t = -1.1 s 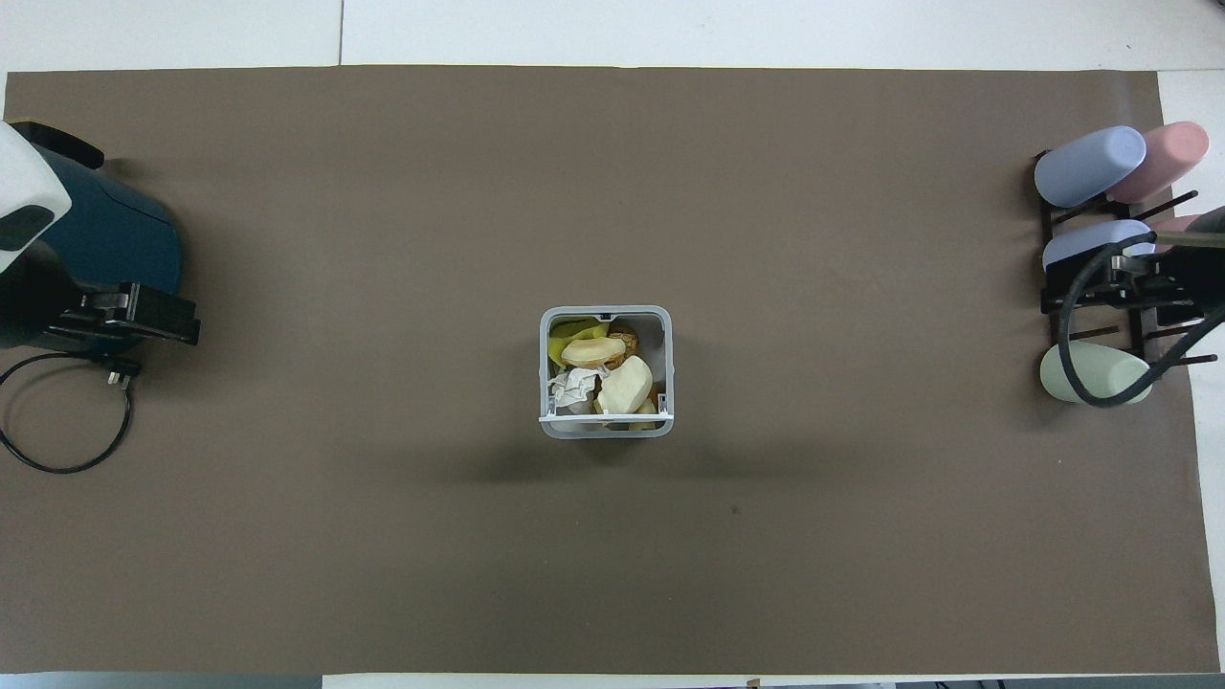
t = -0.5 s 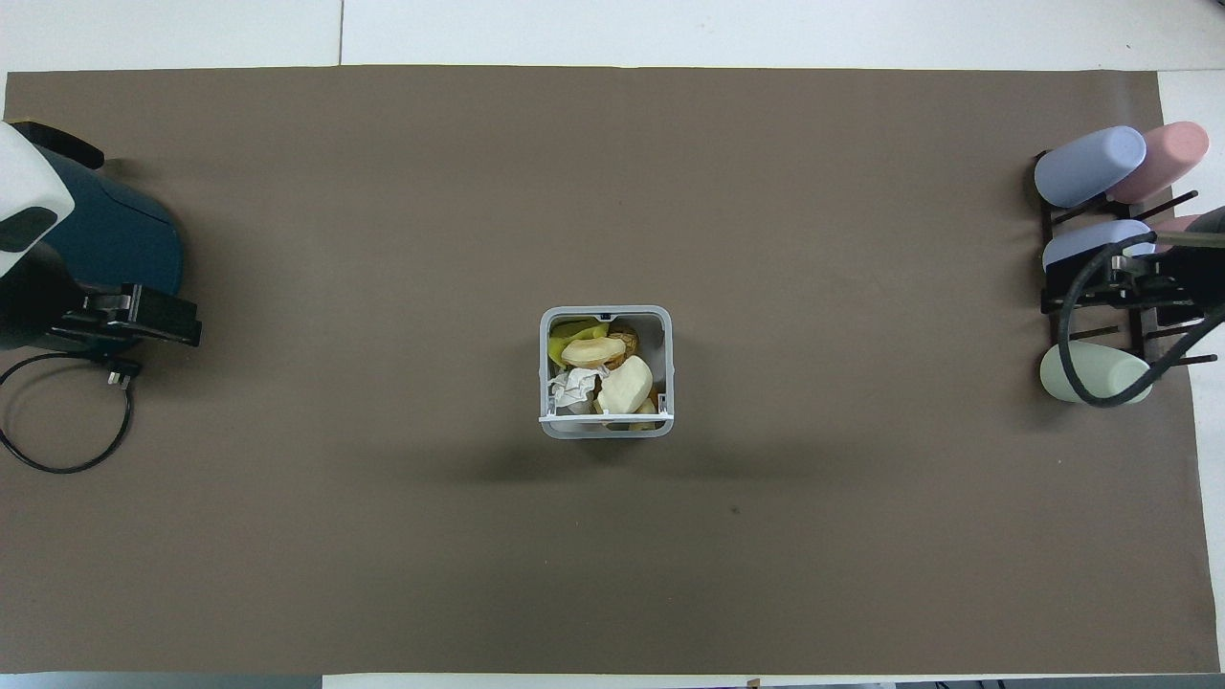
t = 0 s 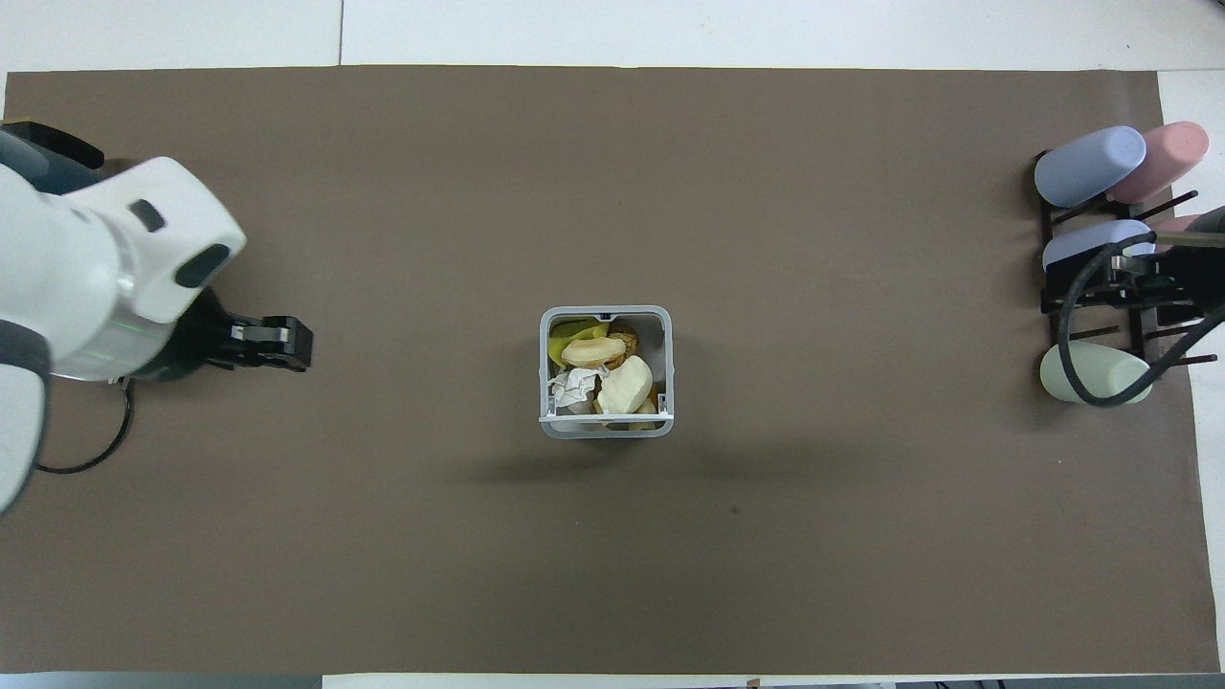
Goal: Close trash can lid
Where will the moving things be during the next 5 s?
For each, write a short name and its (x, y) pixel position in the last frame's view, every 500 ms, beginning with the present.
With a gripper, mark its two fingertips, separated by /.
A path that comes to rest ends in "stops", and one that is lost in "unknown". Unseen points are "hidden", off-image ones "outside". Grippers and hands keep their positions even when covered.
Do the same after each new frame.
white trash can lid: (607, 421) (607, 421) (607, 421) (607, 409) (607, 384) (607, 375) stops
robot's left gripper: (292, 353)/(220, 352) (511, 491)/(510, 491) (600, 490)/(599, 490) (584, 412)/(583, 412) (582, 357)/(581, 357) (588, 316)/(587, 316) (587, 311)/(586, 311) (587, 314)/(586, 314) (588, 314)/(587, 314) (548, 315)/(547, 315) (343, 272)/(300, 279)

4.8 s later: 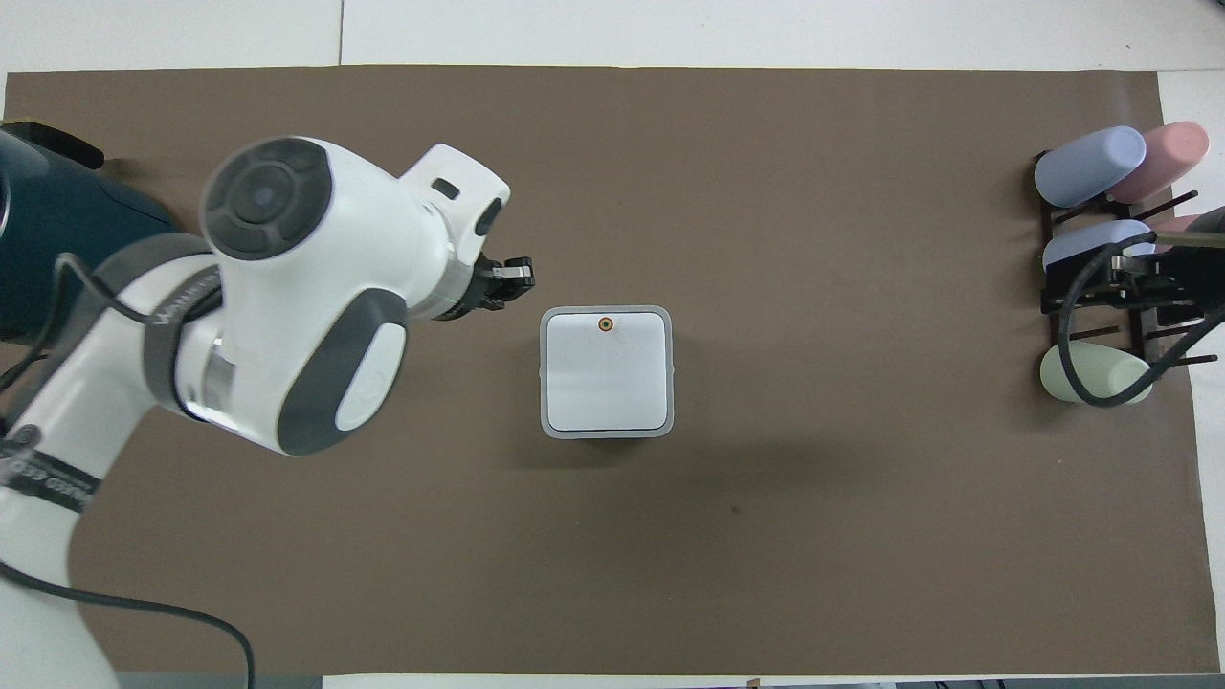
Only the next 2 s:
robot's left gripper: (421, 276)/(404, 279) (227, 299)/(133, 300) (170, 360)/(64, 357) (182, 339)/(78, 336) (177, 329)/(72, 326)

